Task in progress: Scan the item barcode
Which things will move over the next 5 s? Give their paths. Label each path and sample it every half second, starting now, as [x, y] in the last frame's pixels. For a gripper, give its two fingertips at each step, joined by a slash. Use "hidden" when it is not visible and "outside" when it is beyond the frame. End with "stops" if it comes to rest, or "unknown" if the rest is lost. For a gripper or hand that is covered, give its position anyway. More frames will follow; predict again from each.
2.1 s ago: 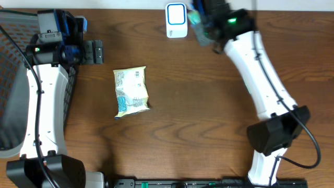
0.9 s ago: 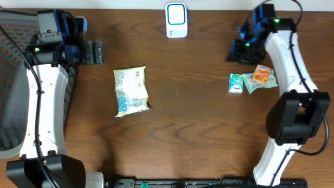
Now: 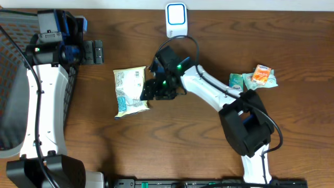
cream snack bag: [131, 91] [131, 91] [132, 92] [156, 98] [159, 98] [159, 98] [159, 98] [162, 91] stops
robot's right gripper: [140, 99]/[154, 100] [133, 106]/[149, 106] [140, 109]/[142, 109] [174, 100]/[174, 99] [177, 74]/[181, 73] [133, 106]/[138, 103] [152, 118]/[158, 115] [172, 111]/[179, 108] [156, 89]/[160, 87] [141, 94]/[145, 92] [144, 97]/[147, 96]

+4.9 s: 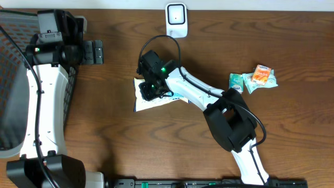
cream snack bag: [162, 92] [163, 90] [163, 90] [163, 90] [163, 90] [163, 90] [159, 91] [164, 89] [169, 87] [174, 90] [174, 90]
robot's left gripper: [73, 51]/[101, 51] [73, 51]/[101, 51] [73, 51]/[101, 51] [73, 51]/[101, 51] [73, 51]/[101, 51] [73, 51]/[101, 51] [73, 51]/[101, 51] [73, 51]/[101, 51] [73, 51]/[101, 51] [73, 51]/[101, 51] [97, 52]/[106, 51]
robot's right gripper: [144, 97]/[147, 96] [145, 91]/[151, 89] [151, 92]/[154, 91] [153, 89]/[160, 87] [185, 70]/[199, 70] [174, 85]/[187, 88] [163, 88]/[173, 91] [167, 90]/[167, 90] [180, 84]/[180, 84] [185, 88]/[194, 90] [191, 88]/[200, 91]

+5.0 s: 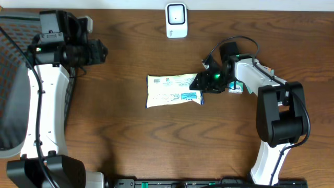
cream snack bag: [174, 90] [174, 90] [174, 90] [174, 91] [174, 91] [176, 88] [180, 78] [186, 65] [192, 59] [188, 19] [187, 12]
robot's left gripper: [97, 52]/[106, 51] [145, 81]/[146, 81] [159, 91]/[159, 91] [160, 94]/[161, 94] [160, 94]/[161, 94] [160, 94]/[161, 94] [130, 73]/[133, 72] [108, 71]/[128, 66] [102, 72]/[128, 65] stops
robot's right gripper: [191, 88]/[200, 91] [190, 88]/[200, 91] [190, 88]/[200, 91] [189, 88]/[200, 91] [177, 90]/[185, 92] [179, 90]/[181, 90] [183, 86]/[183, 86] [195, 66]/[195, 66] [201, 59]/[201, 59] [201, 22]/[201, 22] [195, 4]/[195, 4]

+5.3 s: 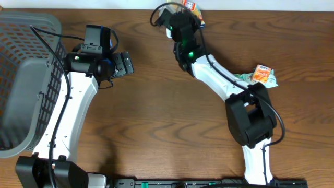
cream snack bag: [187, 13] [188, 14] [190, 21] [210, 30] [223, 53] [235, 76] [247, 99] stops
robot's right gripper: [187, 13]/[187, 13] [190, 13]/[190, 13] [194, 21]/[194, 21] [228, 37]/[228, 37] [257, 79]/[258, 79] [251, 79]/[267, 82] [243, 74]/[273, 68] [254, 99]/[289, 90] [264, 95]/[303, 87] [247, 101]/[281, 94] [230, 111]/[258, 104]

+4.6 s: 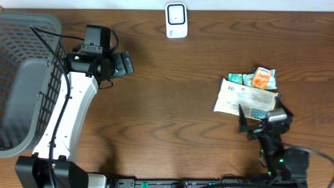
robot's left gripper: [102, 72]/[127, 65] [102, 72]/[127, 65] [102, 72]/[127, 65] [102, 72]/[127, 65] [91, 62]/[119, 57] [82, 94]/[110, 90] [85, 107]/[113, 106] stops
robot's right gripper: [240, 104]/[272, 97] [230, 111]/[258, 104] stops

